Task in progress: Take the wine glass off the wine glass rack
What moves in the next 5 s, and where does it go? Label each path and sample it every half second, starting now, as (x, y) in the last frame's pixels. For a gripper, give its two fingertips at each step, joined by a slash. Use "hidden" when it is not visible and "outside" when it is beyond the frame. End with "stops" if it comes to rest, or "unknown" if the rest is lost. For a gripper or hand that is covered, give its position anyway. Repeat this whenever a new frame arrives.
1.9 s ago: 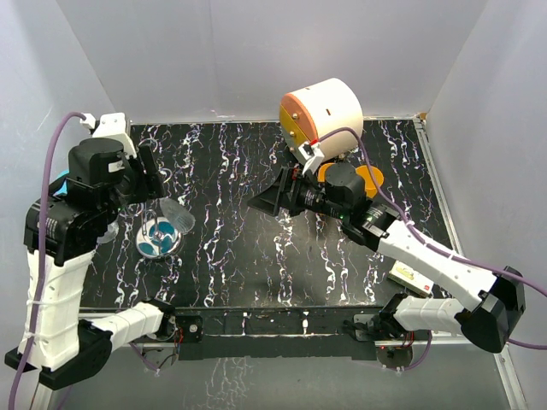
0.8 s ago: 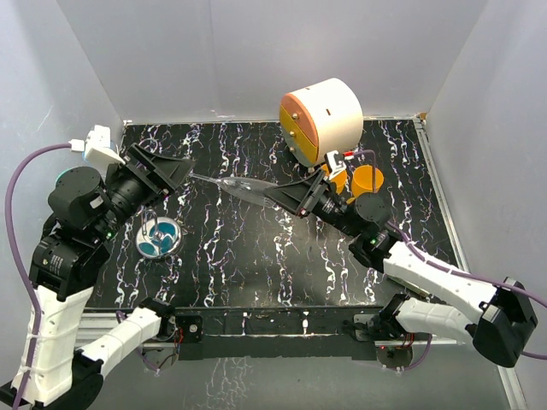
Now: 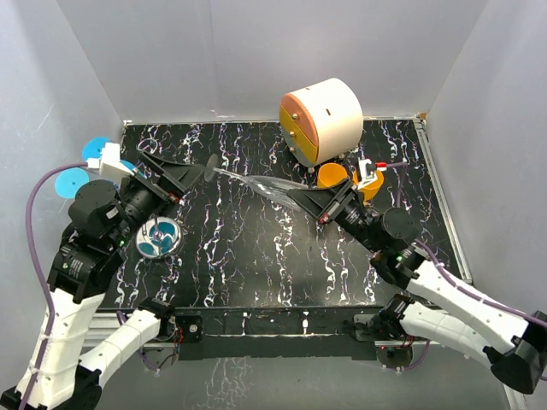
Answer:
clear champagne flute: (261, 185) hidden hidden (304, 184) stops
robot's left gripper: (187, 185)/(202, 166) (148, 187)/(172, 171) (131, 189)/(160, 175) (122, 195)/(154, 183) (120, 195)/(153, 183) (121, 196)/(153, 184) (121, 196)/(153, 183) (122, 196)/(154, 183) stops
robot's right gripper: (288, 190)/(288, 190) (294, 200)/(296, 200) (291, 194)/(292, 194) (296, 182)/(298, 182) (296, 182)/(298, 181) (297, 182)/(300, 181) (295, 178)/(302, 176) (291, 169)/(301, 167) (294, 173)/(297, 172) (296, 171)/(298, 170) (299, 171)/(302, 170)

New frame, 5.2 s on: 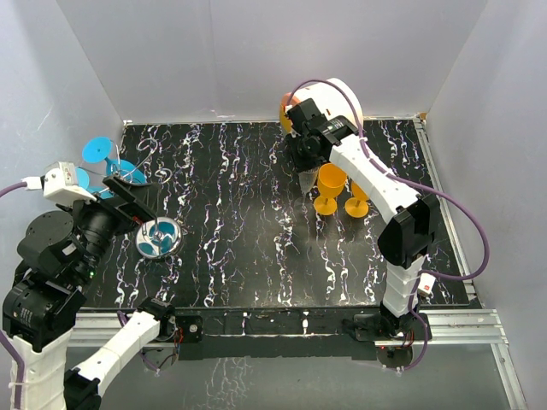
clear wine glass: hidden (98, 224) (98, 224) (98, 224) (98, 224) (98, 224) (98, 224) (98, 224) (100, 224) (106, 224) (120, 221)
blue plastic goblet: (93, 196) (93, 196) (93, 196) (93, 196) (93, 197) (94, 197) (94, 197) (94, 197) (95, 198) (96, 200) (102, 204)
robot's left gripper: (125, 195)/(158, 183) (109, 191)/(143, 176) (103, 208)/(136, 191) (103, 212)/(136, 197) (103, 214)/(136, 199) (103, 214)/(136, 199) (107, 213)/(141, 198) stops
robot's right gripper: (298, 171)/(304, 169) (270, 156)/(294, 150) (176, 236)/(197, 222) (157, 259)/(179, 244) (142, 244)/(161, 231) (148, 238)/(159, 231) (175, 224)/(184, 219) (153, 249)/(175, 231) (142, 229)/(159, 219) (146, 229)/(153, 224) (155, 225)/(158, 222)

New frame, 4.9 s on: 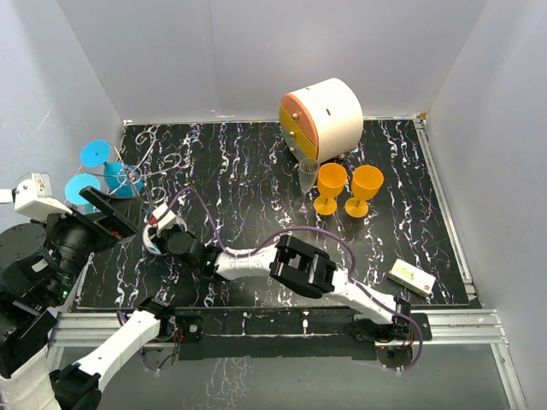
clear wine glass: (118, 222) (136, 214) (143, 211) (148, 208) stops
chrome wire glass rack: (148, 195) (154, 191) (157, 190) stops
blue plastic goblet: (101, 203) (110, 207) (115, 207) stops
robot's left gripper: (108, 211)/(141, 196) (110, 210)/(143, 196) (120, 204)/(156, 191) (113, 190)/(156, 184) (123, 191)/(166, 190) (127, 191)/(168, 192) (129, 194)/(160, 195) (127, 194)/(160, 195) (126, 190)/(160, 191) (133, 194)/(160, 194) (135, 194)/(159, 194)
robot's right gripper: (153, 226)/(156, 223) (162, 222)/(165, 219) (168, 217)/(175, 209) (181, 217)/(203, 196) (235, 215)/(261, 196) (283, 159)/(320, 144) (311, 148)/(351, 135) (309, 149)/(349, 136) (306, 151)/(346, 138) stops

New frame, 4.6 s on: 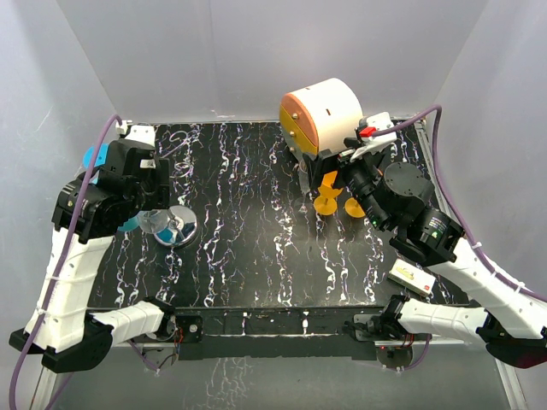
clear wine glass: (150, 209) (150, 210) (148, 211) (141, 211) (137, 207) (141, 203) (147, 200) (159, 200) (174, 204) (190, 201) (201, 198)
robot's left gripper: (133, 194)/(160, 194) (135, 194)/(159, 195) (130, 198)/(154, 198) (122, 197)/(147, 196) (118, 192)/(143, 191) (124, 184)/(149, 183) (130, 184)/(154, 185) (140, 182)/(164, 183) (148, 188)/(170, 186) (165, 191)/(183, 184) (173, 192)/(187, 183)
robot's right gripper: (305, 152)/(344, 138) (306, 151)/(345, 138) (305, 150)/(344, 137) (304, 151)/(343, 137) (305, 150)/(344, 137) (307, 150)/(346, 137) (304, 151)/(342, 139) (302, 153)/(339, 140) (265, 184)/(291, 172) (227, 204)/(237, 206) (220, 199)/(219, 201)

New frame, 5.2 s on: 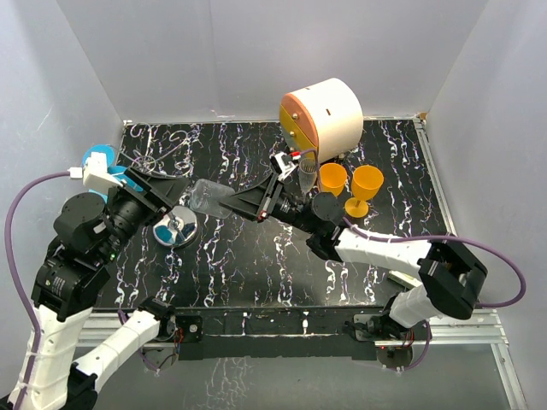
clear wine glass: (206, 197) (237, 218) (329, 238) (365, 233) (362, 227) stops
robot's left gripper: (176, 189)/(187, 180) (163, 200)/(185, 183) (132, 194)/(161, 178) (118, 187)/(154, 173) (100, 198)/(141, 183) (73, 204)/(119, 187) (78, 202)/(123, 187) (91, 193)/(135, 181) (103, 178)/(145, 166) (89, 140)/(130, 124) (68, 157)/(104, 138)
robot's right gripper: (220, 199)/(219, 200) (242, 216)/(242, 216) (327, 240)/(329, 240) (361, 226)/(363, 226) (357, 220)/(361, 220) (351, 214)/(366, 215) (332, 193)/(362, 192) (327, 191)/(356, 188) (324, 195)/(353, 190) (323, 196)/(353, 191) (314, 203)/(343, 194)

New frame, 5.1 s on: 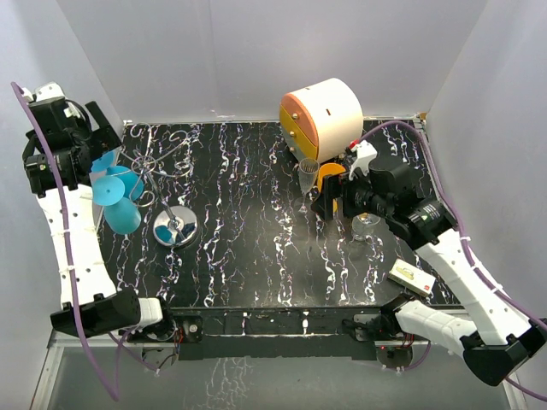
blue plastic goblet: (116, 174) (116, 174) (116, 174) (114, 174) (112, 173) (112, 170) (110, 163) (118, 164) (117, 167) (114, 169) (111, 168)
robot's left gripper: (72, 156)/(109, 138) (71, 165)/(108, 148) (76, 166)/(112, 150) (79, 169)/(114, 154) (84, 166)/(112, 154) (84, 162)/(112, 151) (80, 153)/(108, 141) (94, 153)/(120, 142) (94, 160)/(121, 150) (91, 163)/(119, 152) (86, 166)/(113, 153)
robot's right gripper: (312, 205)/(340, 196) (300, 218)/(327, 203) (297, 221)/(324, 204) (296, 221)/(323, 204) (295, 219)/(322, 202) (294, 219)/(322, 203) (293, 219)/(321, 202) (292, 217)/(319, 201) stops

